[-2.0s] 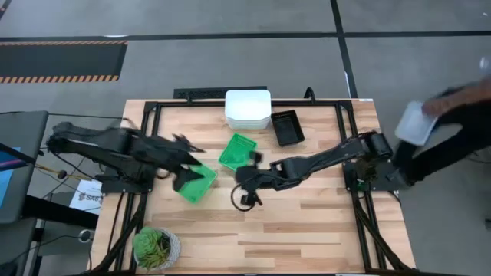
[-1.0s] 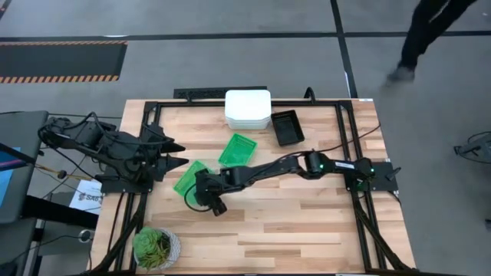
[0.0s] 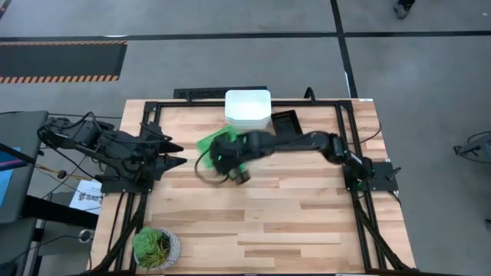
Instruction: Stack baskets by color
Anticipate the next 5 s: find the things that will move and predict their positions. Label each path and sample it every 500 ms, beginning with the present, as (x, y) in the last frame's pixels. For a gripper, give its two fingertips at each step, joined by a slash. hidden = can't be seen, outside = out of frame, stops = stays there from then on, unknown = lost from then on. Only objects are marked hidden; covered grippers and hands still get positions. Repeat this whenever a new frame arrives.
green plastic basket: (218, 146) (238, 145) (237, 150) stops
robot's right gripper: (222, 163)/(221, 162) (249, 158)/(249, 158) (246, 162)/(245, 162) (244, 161)/(244, 161) (243, 164)/(241, 162) (246, 157)/(243, 155) (246, 159)/(244, 157) (244, 160)/(242, 158) (246, 159)/(239, 154) (247, 158)/(241, 153) (245, 155)/(243, 153)

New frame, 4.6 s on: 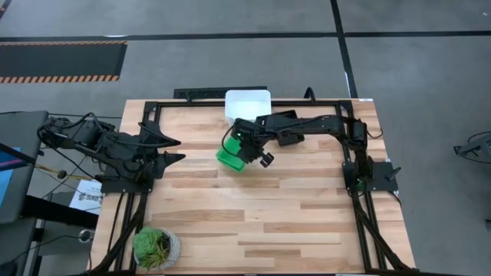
robot's left gripper: (180, 143)/(184, 155) (180, 143)/(184, 155) (180, 143)/(184, 155) (176, 130)/(183, 142) (178, 134)/(183, 148) (171, 144)/(169, 159) (181, 161)/(178, 173) (190, 169)/(187, 182) stops
robot's right gripper: (246, 157)/(242, 153) (244, 155)/(242, 153) (245, 157)/(241, 153) (251, 156)/(246, 146) (313, 145)/(310, 133) (326, 155)/(323, 143) (310, 160)/(308, 150) (307, 163)/(306, 153) stops

